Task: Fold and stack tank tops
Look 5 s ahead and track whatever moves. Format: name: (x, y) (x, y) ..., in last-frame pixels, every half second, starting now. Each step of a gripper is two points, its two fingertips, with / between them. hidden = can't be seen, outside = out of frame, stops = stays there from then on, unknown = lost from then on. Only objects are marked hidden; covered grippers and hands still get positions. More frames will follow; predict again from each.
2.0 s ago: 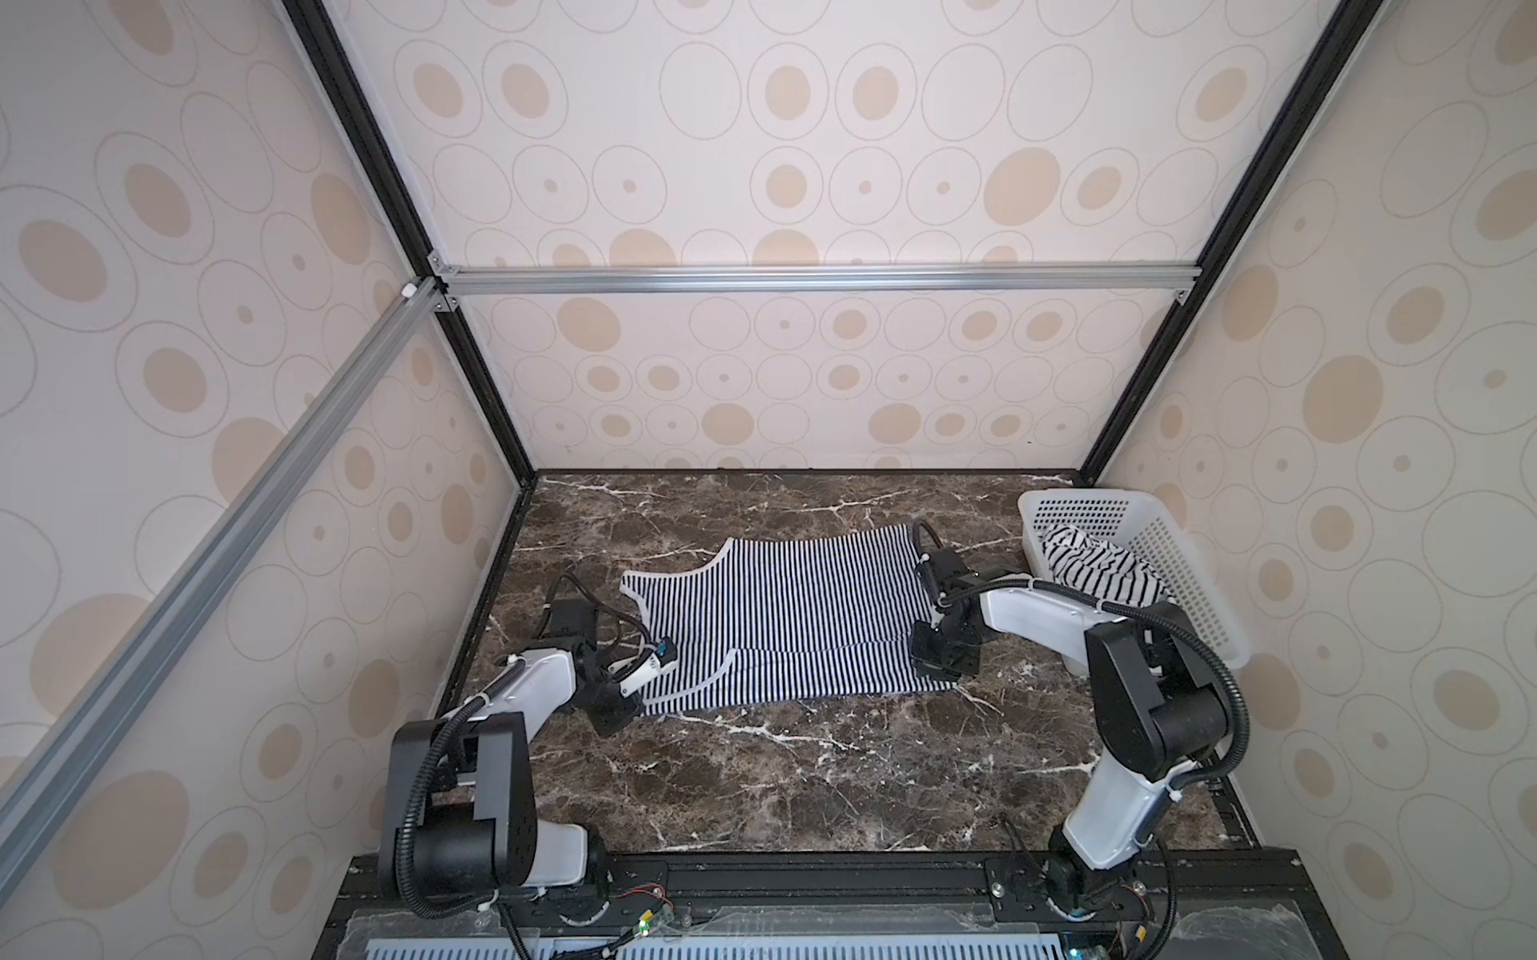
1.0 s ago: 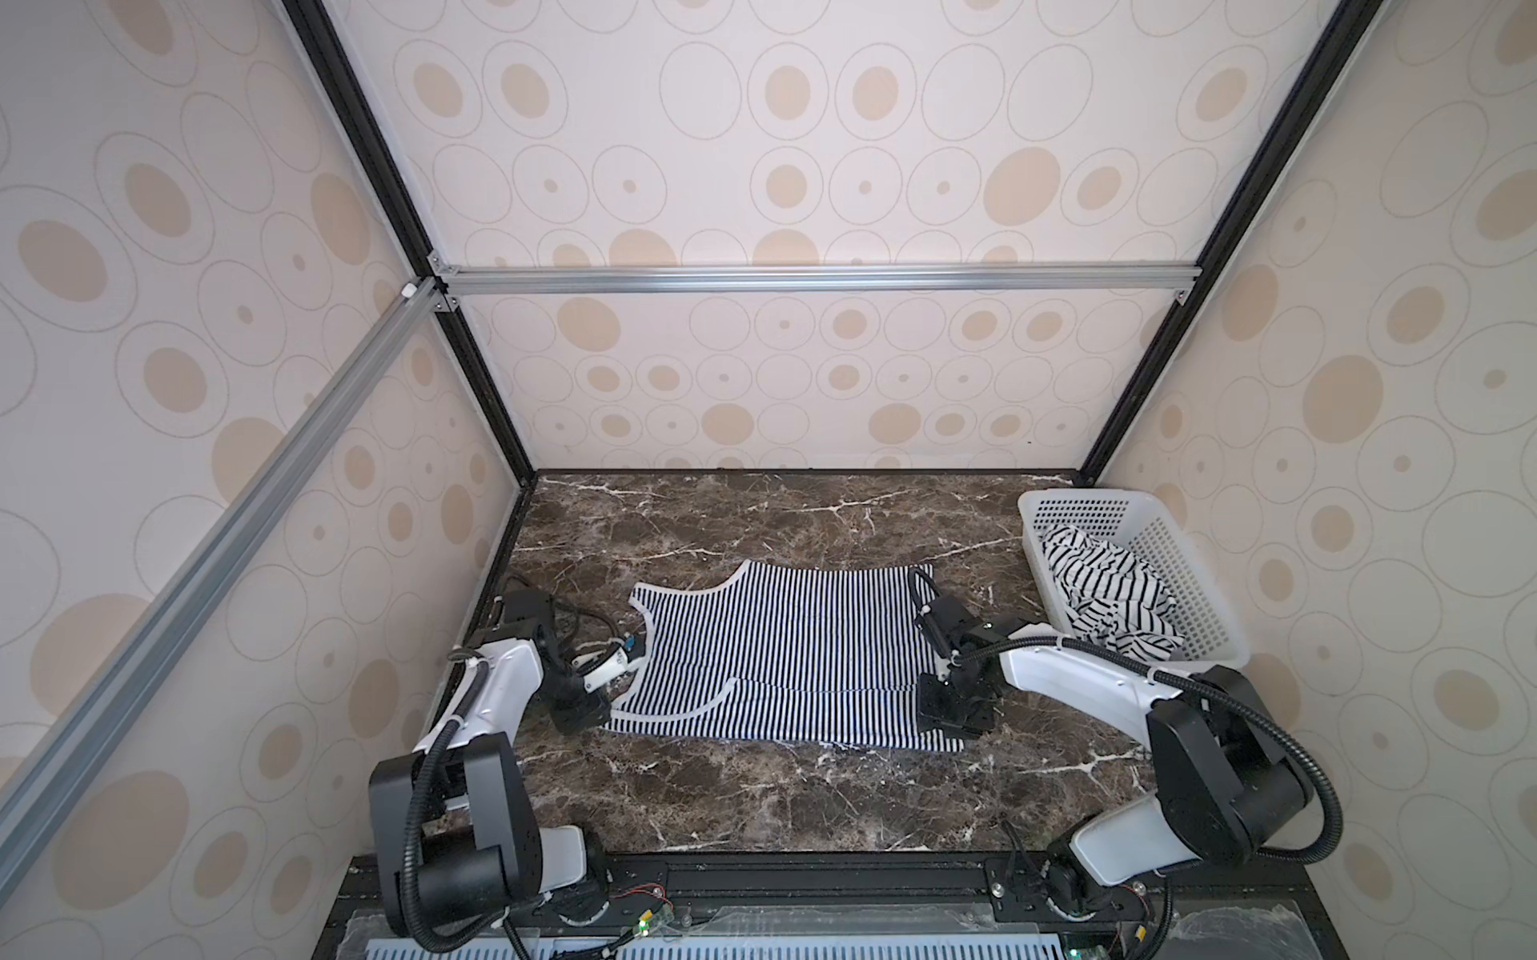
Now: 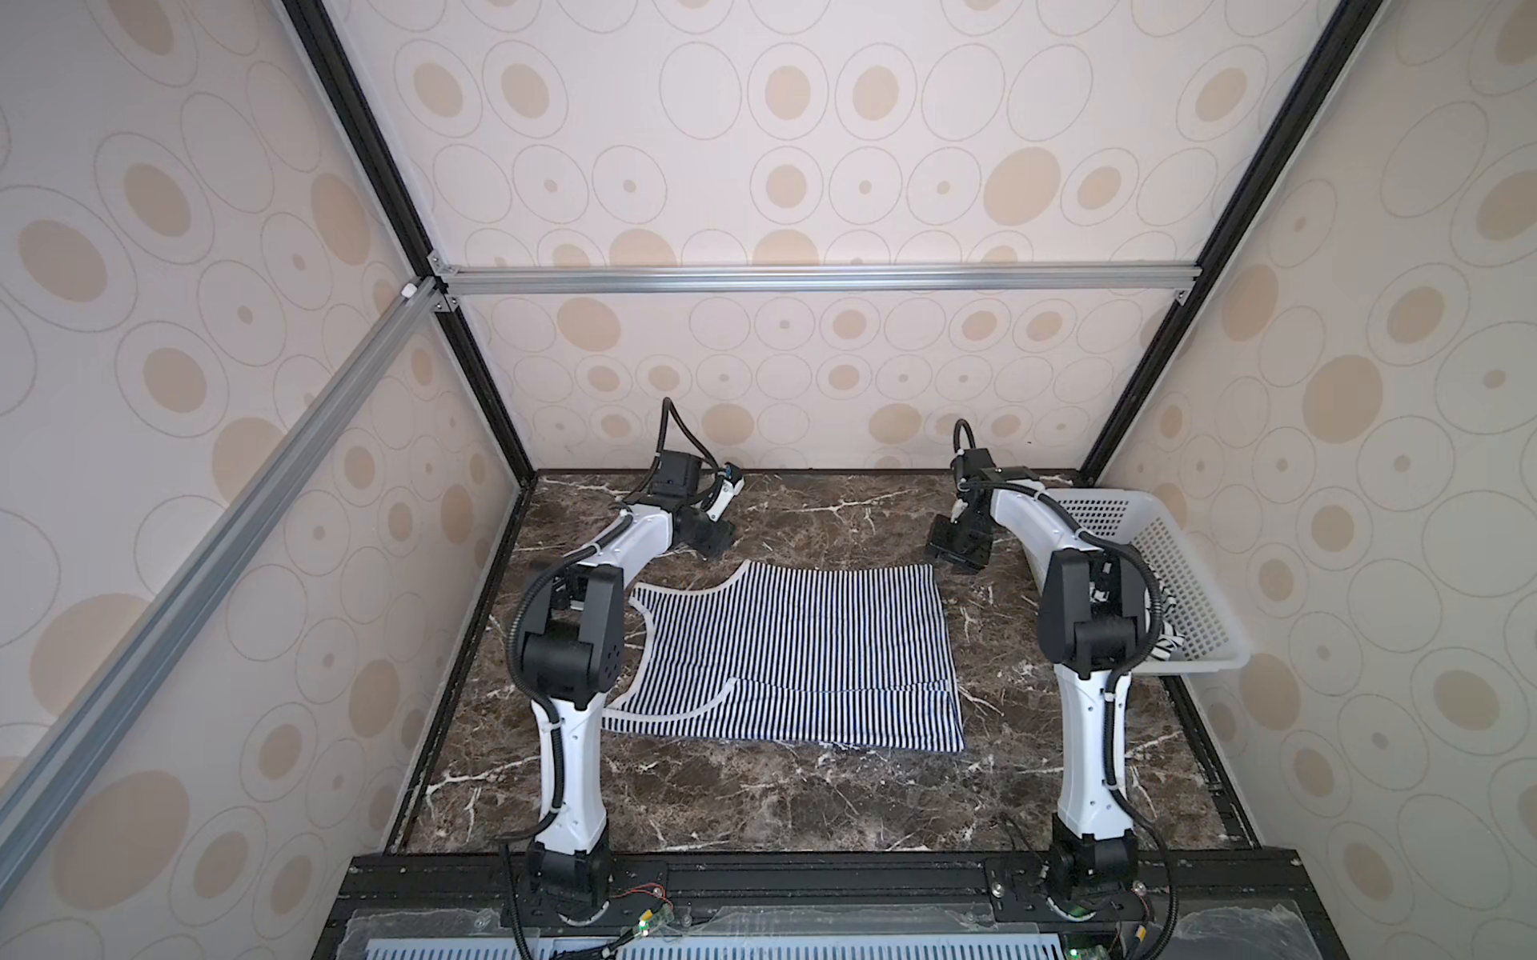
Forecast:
robot's left gripper: (709, 526)/(732, 539) (729, 545)/(751, 556) (731, 545)/(754, 556) (736, 543)/(758, 554) (746, 556)/(761, 565) (756, 563)/(756, 564) (750, 571)/(750, 571) (747, 594)/(747, 594) (744, 627)/(745, 628) (737, 647)/(740, 649) (729, 650)/(737, 656)
robot's right gripper: (925, 559)/(950, 569) (919, 559)/(937, 566) (917, 565)/(929, 569) (922, 569)/(922, 569) (923, 572)/(923, 572) (926, 573)/(926, 573) (938, 589)/(938, 589) (945, 615)/(945, 615) (952, 652)/(952, 652) (951, 666)/(951, 666) (951, 663)/(959, 667)

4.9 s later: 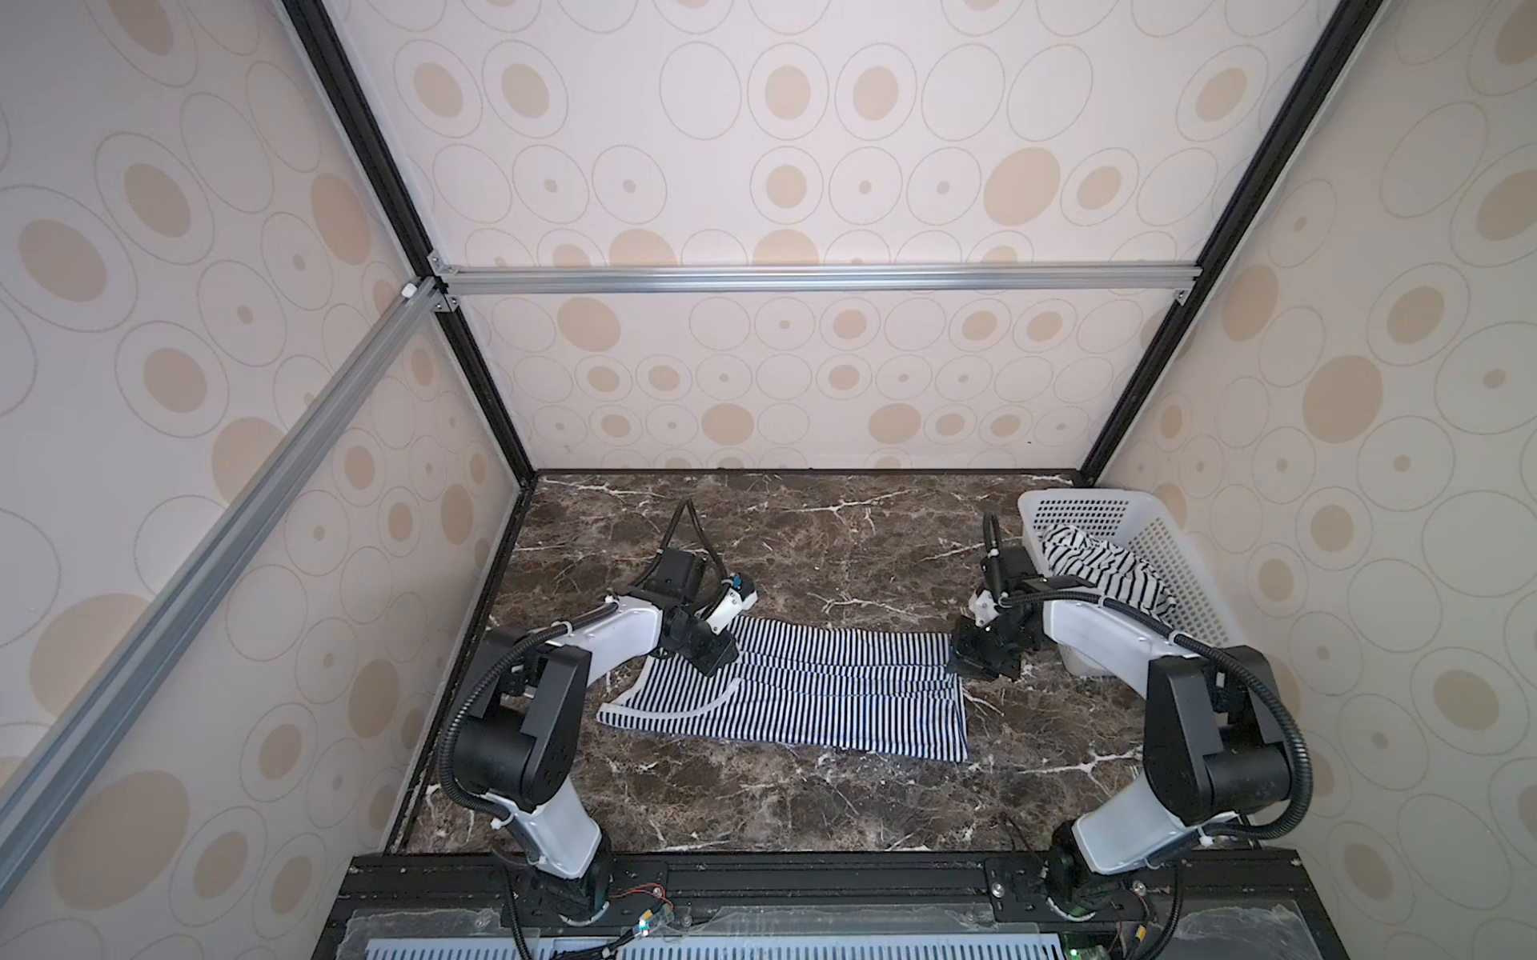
striped tank top with white trim: (797, 686) (797, 686) (797, 686) (797, 686) (797, 686) (797, 684) (797, 684) (798, 685) (799, 686) (805, 683) (813, 657)
robot's left gripper: (732, 653)/(738, 657) (702, 616)/(722, 633) (628, 597)/(657, 608) (645, 606)/(665, 610) (655, 611)/(655, 611) (641, 606)/(641, 606) (627, 607)/(637, 609) (636, 598)/(649, 602) (705, 658)/(713, 664) (694, 653)/(701, 658) (709, 579)/(716, 584)

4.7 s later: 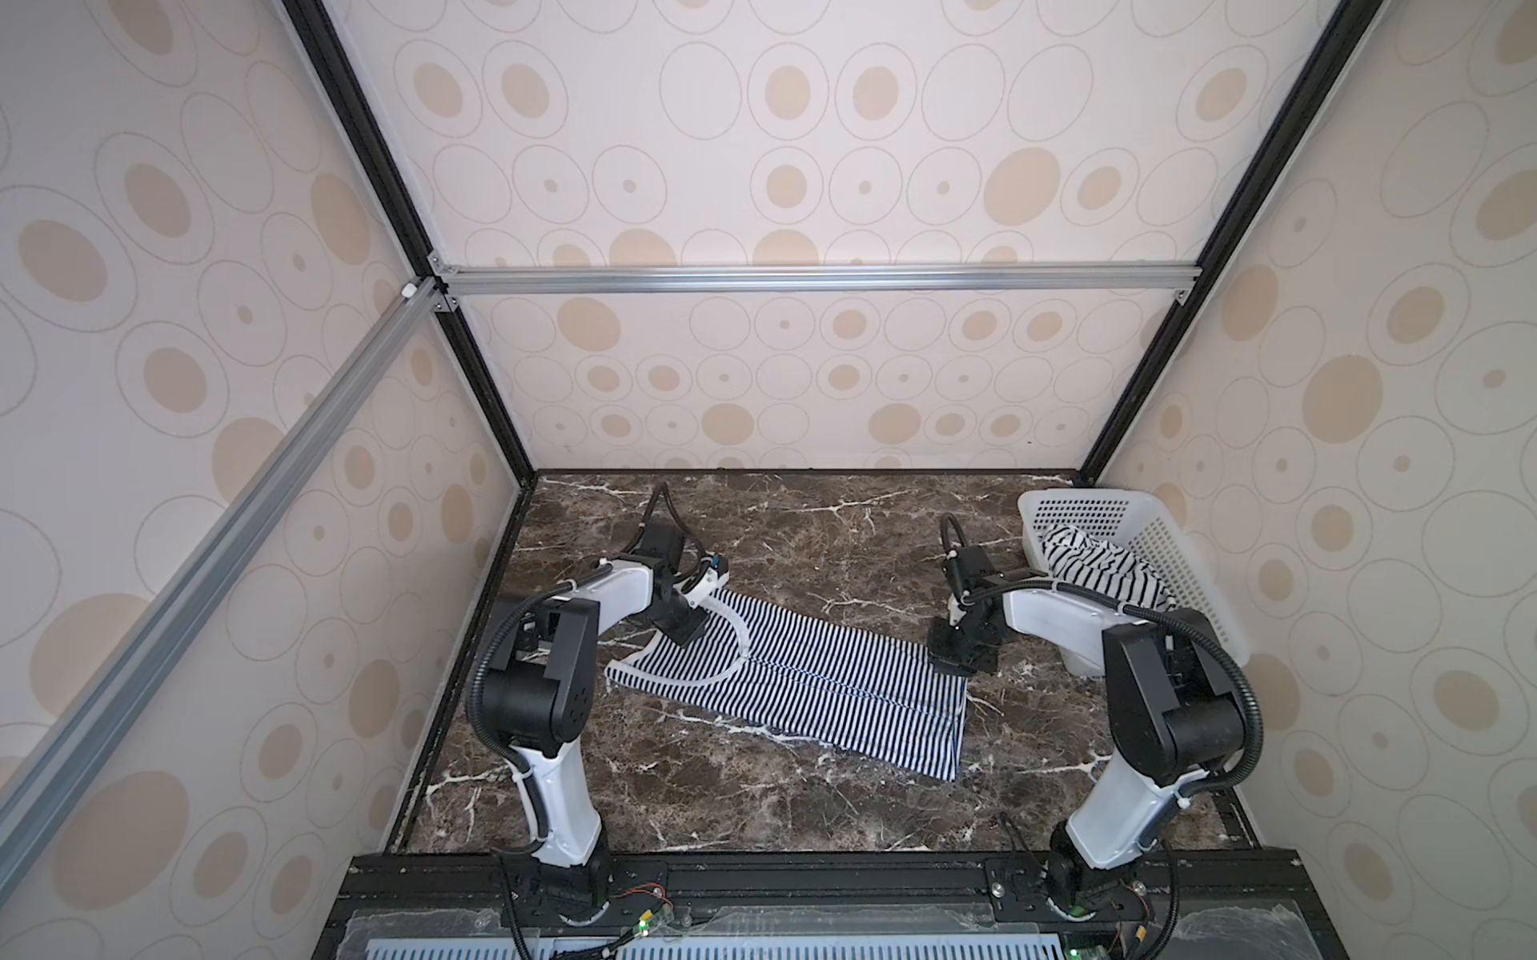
striped tank top with white trim: (807, 682) (816, 641) (819, 644) (822, 648) (821, 649) (816, 644) (813, 638) stops
robot's left gripper: (693, 629)/(700, 634) (731, 551)/(738, 556) (743, 545)/(753, 552) (755, 614)/(765, 623) (746, 622)/(756, 632) (750, 590)/(760, 599) (752, 572)/(763, 582) (730, 574)/(750, 592) (711, 632)/(731, 652) (714, 646)/(733, 667) (718, 663)/(736, 686)
robot's right gripper: (939, 666)/(944, 668) (931, 694)/(937, 696) (910, 719)/(918, 720) (898, 690)/(907, 691) (903, 699)/(911, 700) (879, 716)/(887, 717) (862, 709)/(872, 711) (867, 733)/(895, 739) (867, 735)/(890, 744) stops

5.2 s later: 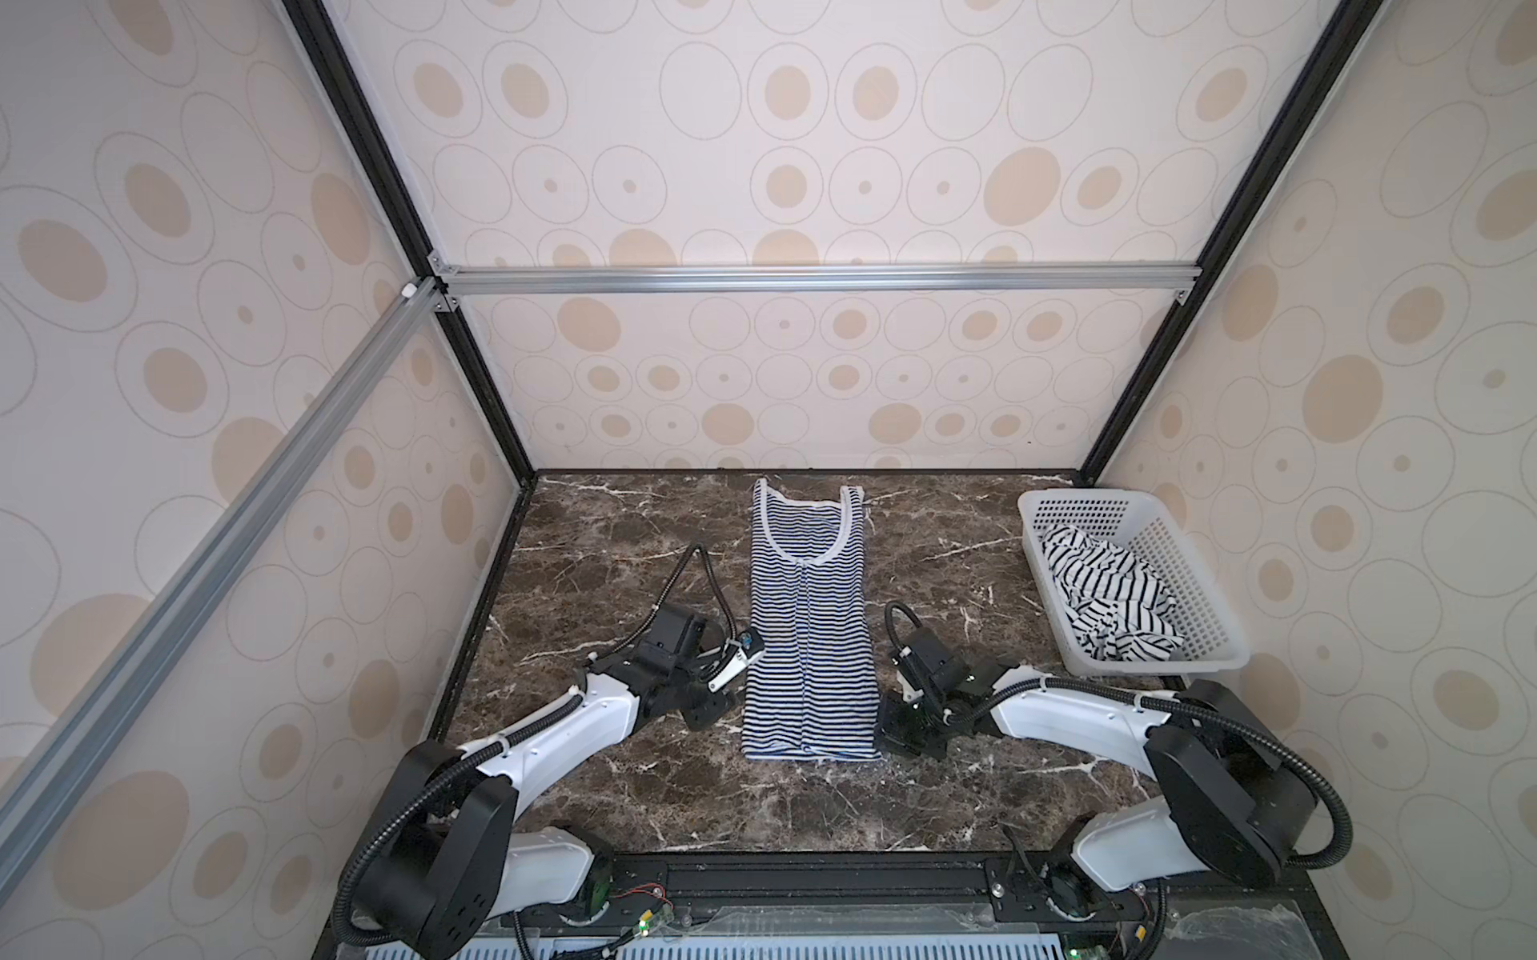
striped tank top with white trim: (809, 631) (809, 628) (809, 625) (809, 622) (805, 622) (804, 611) (806, 598) (809, 587) (809, 579) stops
robot's left gripper: (722, 678)/(738, 704) (753, 720)/(762, 752) (760, 737)/(765, 764) (764, 742)/(767, 759) (766, 758)/(766, 759) (773, 723)/(773, 723) (774, 628)/(774, 629) (762, 579)/(763, 581) (762, 560)/(763, 563) stops
robot's right gripper: (879, 741)/(879, 741) (868, 716)/(868, 716) (867, 697)/(867, 697) (870, 691)/(870, 691) (874, 695)/(874, 695) (882, 687)/(882, 687) (869, 623)/(869, 623) (868, 587)/(868, 587) (859, 561)/(859, 561) stops

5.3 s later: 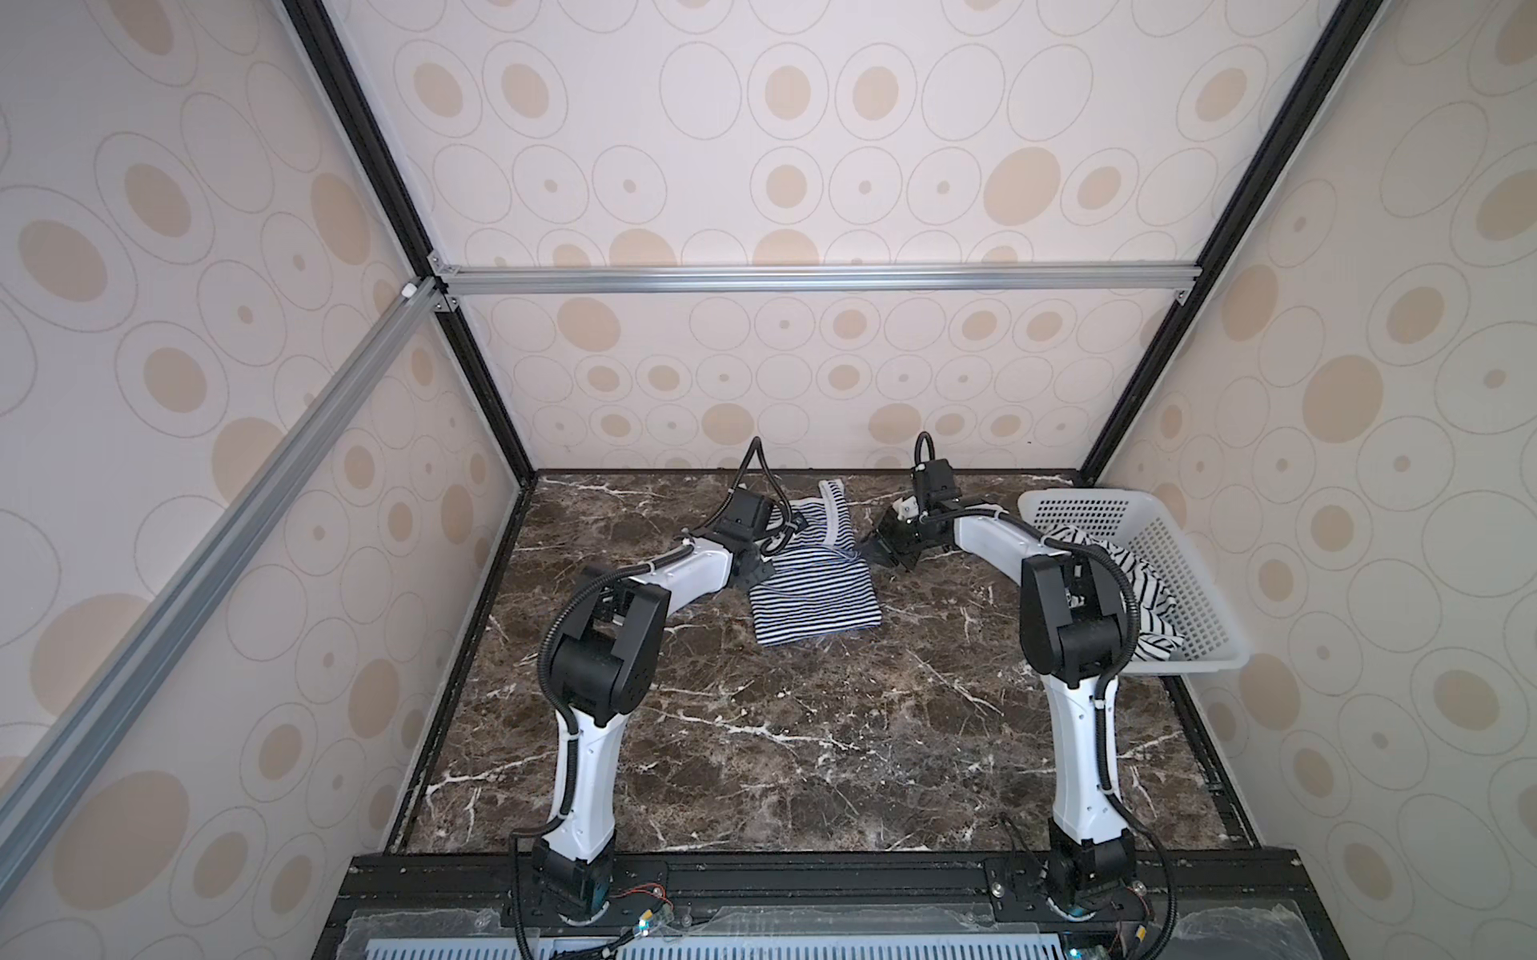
striped tank top with white trim: (809, 569) (809, 569) (809, 569) (809, 571) (809, 577) (808, 588) (801, 622) (795, 644) stops
robot's left gripper: (746, 550)/(754, 560) (751, 550)/(761, 561) (758, 587)/(766, 597) (750, 591)/(760, 603) (763, 600)/(773, 613) (759, 631)/(769, 643) (741, 678)/(749, 692) (731, 690)/(743, 713) (718, 685)/(732, 711) (715, 688)/(730, 714) (725, 700)/(738, 729)
robot's right gripper: (857, 546)/(862, 553) (851, 557)/(854, 560) (849, 567)/(850, 568) (860, 576)/(867, 582) (849, 598)/(857, 604) (850, 636)/(857, 642) (854, 682)/(861, 686) (868, 687)/(888, 698) (862, 710)/(880, 726) (861, 707)/(868, 714) (864, 709)/(864, 709)

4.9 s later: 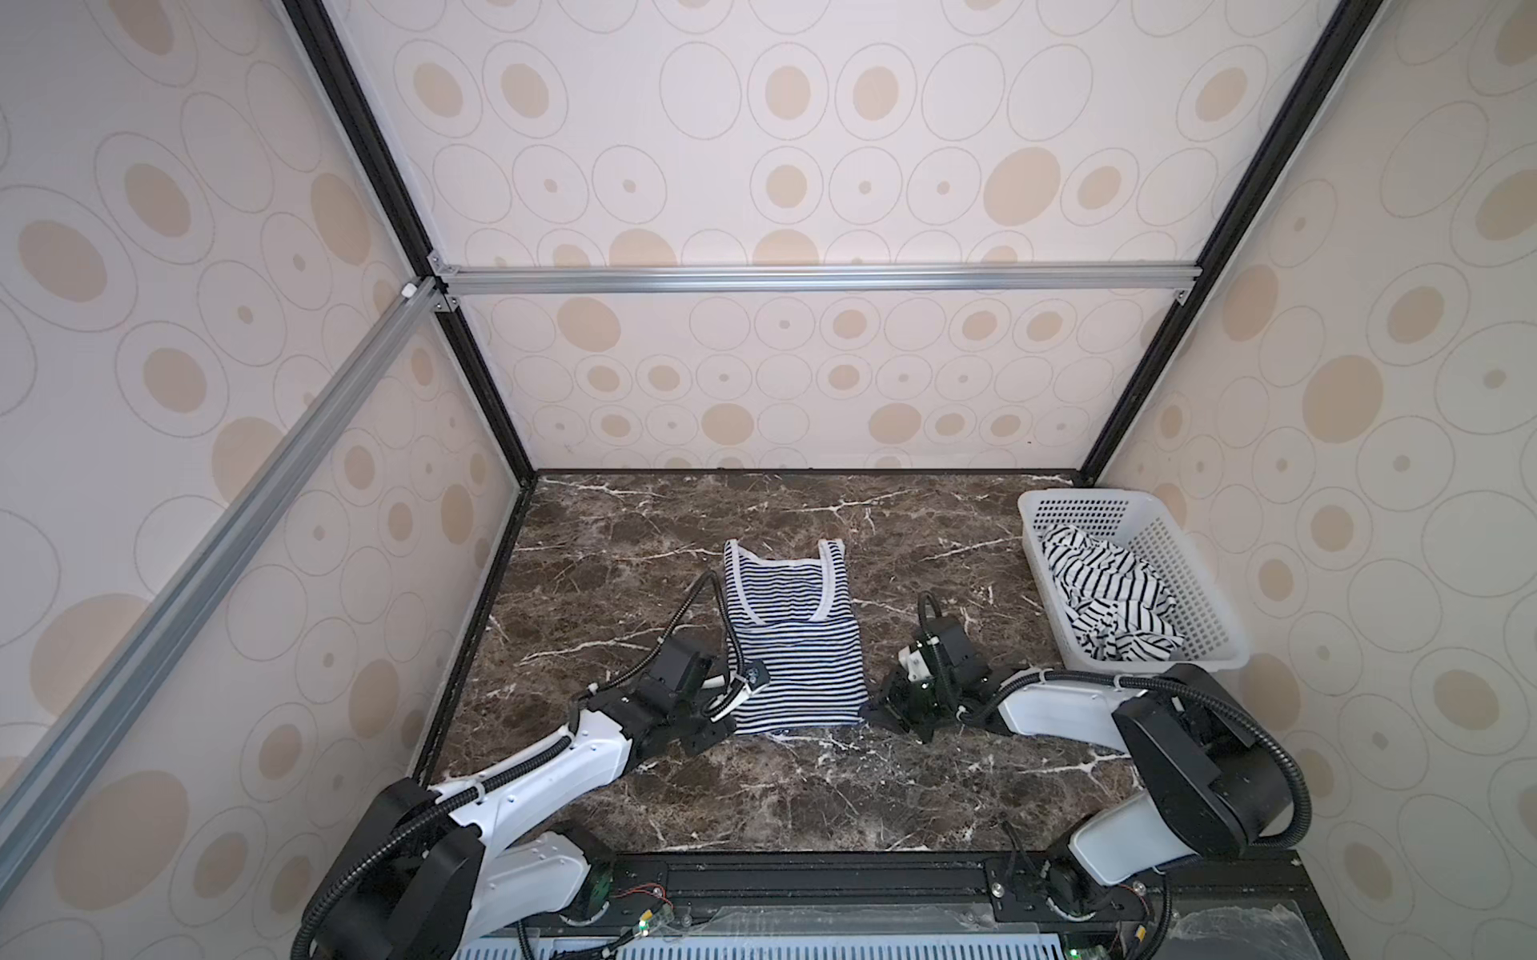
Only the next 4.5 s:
robot's left gripper: (721, 695)/(735, 723) (738, 714)/(748, 742) (743, 722)/(748, 738) (753, 736)/(753, 736) (777, 750)/(777, 751) (794, 743)/(794, 743) (794, 731)/(794, 731) (765, 671)/(765, 671) (736, 630)/(736, 630) (728, 626)/(728, 626)
robot's right gripper: (864, 711)/(864, 711) (860, 693)/(860, 693) (858, 691)/(858, 691) (857, 688)/(857, 688) (870, 665)/(870, 665) (876, 625)/(876, 625) (857, 612)/(857, 612) (839, 572)/(839, 572) (808, 548)/(808, 548) (802, 560)/(804, 562)

